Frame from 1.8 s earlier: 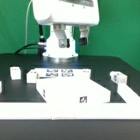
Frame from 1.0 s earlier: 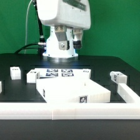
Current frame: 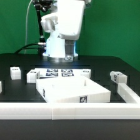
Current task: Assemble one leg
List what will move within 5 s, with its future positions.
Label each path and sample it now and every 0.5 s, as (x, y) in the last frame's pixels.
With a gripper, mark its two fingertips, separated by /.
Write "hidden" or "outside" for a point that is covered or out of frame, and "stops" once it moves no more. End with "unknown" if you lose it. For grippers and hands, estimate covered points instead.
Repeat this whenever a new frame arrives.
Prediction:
white square tabletop: (71, 90) (71, 90) (71, 90) (71, 90) (71, 90) (70, 90) (68, 90) (67, 90) (81, 91) (95, 95) (98, 95)
gripper: (69, 61)/(69, 58) (70, 67)/(65, 62) (68, 69)/(64, 64) (63, 76)/(60, 70) (64, 84)/(59, 77) (62, 86)/(58, 79) (60, 83)/(60, 82) (60, 83)/(60, 82) (75, 84)/(75, 83) (88, 88)/(88, 87) (91, 88)/(90, 87)

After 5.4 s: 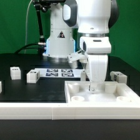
gripper: (92, 91)/(89, 85) (93, 92)/(89, 84) (97, 74)/(95, 69) (96, 73)/(99, 68) (100, 72)/(113, 69) (112, 73)/(129, 70) (111, 72)/(130, 70) (112, 72)/(129, 70) (110, 70)/(127, 69) (112, 72)/(129, 71) (113, 78)/(129, 76)

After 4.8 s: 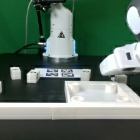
white table leg with markers: (119, 77) (119, 77) (119, 77) (119, 77) (115, 60) (116, 56) (117, 52) (115, 50) (114, 52) (115, 53) (124, 62)
gripper: (113, 76)/(129, 74) (112, 78)/(128, 77) (115, 78)/(125, 78) (117, 78)/(124, 78) (114, 64)/(121, 64) (114, 57)/(122, 57) (113, 52)/(122, 51) (111, 48)/(120, 47) (109, 48)/(119, 47) (108, 45)/(119, 44) (118, 54)/(128, 54)

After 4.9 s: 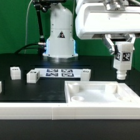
white table leg with markers: (123, 59) (126, 74) (124, 79) (127, 80) (127, 80) (126, 83) (126, 85) stops
gripper: (115, 52)/(126, 52) (120, 66)/(131, 66) (118, 72)/(128, 71) (121, 73)/(132, 72) (120, 73)/(130, 73) (120, 80)/(130, 79) (120, 80)/(130, 79) (113, 81)/(135, 79) (114, 77)/(136, 76) (116, 77)/(139, 74) (112, 77)/(135, 72)

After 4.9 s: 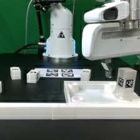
gripper: (113, 77)/(136, 73) (117, 76)/(133, 73) (120, 76)/(130, 74) (119, 76)/(132, 76) (120, 75)/(132, 77) (117, 75)/(137, 78) (112, 76)/outside (112, 77)/(139, 76) (115, 79)/(137, 76) (120, 78)/(131, 76) (121, 78)/(132, 77)

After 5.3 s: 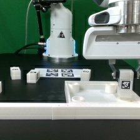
gripper: (120, 78)/(132, 78) (120, 77)/(132, 79) (115, 77)/(136, 80) (112, 76)/outside (113, 78)/(139, 77) (116, 78)/(138, 77) (122, 78)/(132, 77) (121, 78)/(133, 78) (120, 78)/(132, 79) (120, 78)/(130, 80) (113, 77)/(139, 80)

